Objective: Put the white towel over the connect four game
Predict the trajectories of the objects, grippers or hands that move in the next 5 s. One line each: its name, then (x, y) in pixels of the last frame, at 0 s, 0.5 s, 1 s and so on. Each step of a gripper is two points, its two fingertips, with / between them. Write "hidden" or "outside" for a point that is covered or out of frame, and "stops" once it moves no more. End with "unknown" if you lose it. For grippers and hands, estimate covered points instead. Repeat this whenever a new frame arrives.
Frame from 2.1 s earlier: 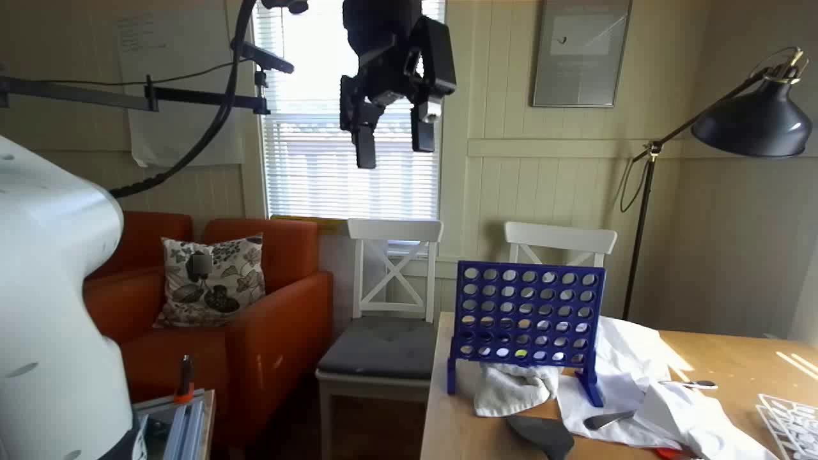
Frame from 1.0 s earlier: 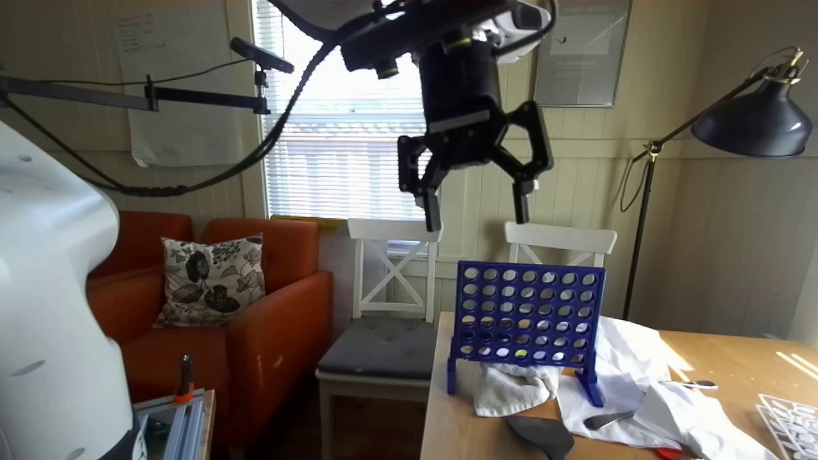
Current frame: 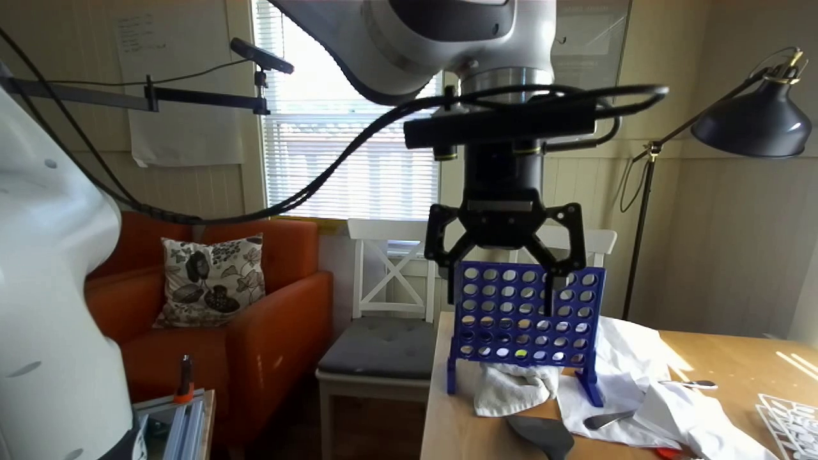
gripper: (546, 315)/(460, 304) (525, 352)/(470, 327) (538, 366)/(491, 341) (540, 377)/(502, 348) (526, 405)/(494, 369) (532, 409)/(501, 371) (538, 411)/(507, 373) (544, 415)/(511, 378) (550, 412)/(517, 375) (557, 405)/(528, 372) (551, 411)/(533, 389)

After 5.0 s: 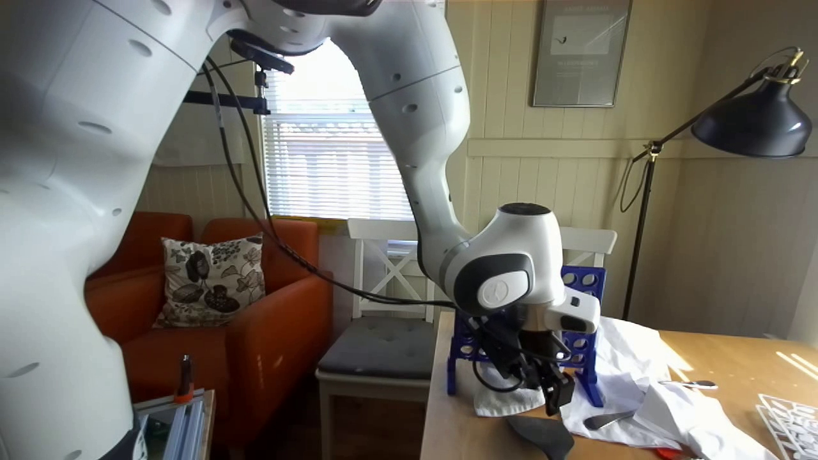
white towel: (515, 386) (517, 387) (520, 388) (548, 368) (576, 360) (610, 401) (588, 396) (548, 407) (598, 395) (593, 347) (589, 299)
small yellow piece: hidden hidden hidden hidden (531, 386) (473, 366) (461, 363) stops
gripper: (551, 411)/(533, 389) (546, 405)/(539, 397) (540, 389)/(538, 387) (551, 337)/(550, 336) (567, 299)/(565, 297) (594, 350)/(593, 348) (598, 317)/(597, 314) (544, 346)/(543, 343) (616, 339)/(613, 336) (593, 366)/(591, 363) (605, 223)/(603, 222)

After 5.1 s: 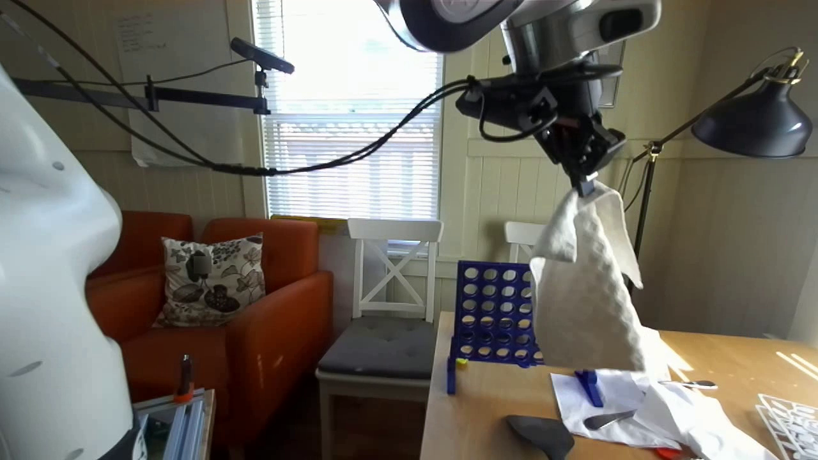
white towel: (588, 286) (544, 252) (549, 255) (547, 269) (546, 269) (540, 266) (525, 279) (525, 286) (528, 290) (529, 294) (530, 298)
gripper: (585, 192)/(583, 191) (543, 166)/(541, 165) (572, 168)/(570, 167) (563, 180)/(561, 179) (555, 184)/(553, 183) (532, 187)/(530, 186) (509, 214)/(508, 213) (523, 223)/(522, 222) (516, 246)/(515, 245) (523, 253)/(511, 245) (572, 187)/(538, 181)

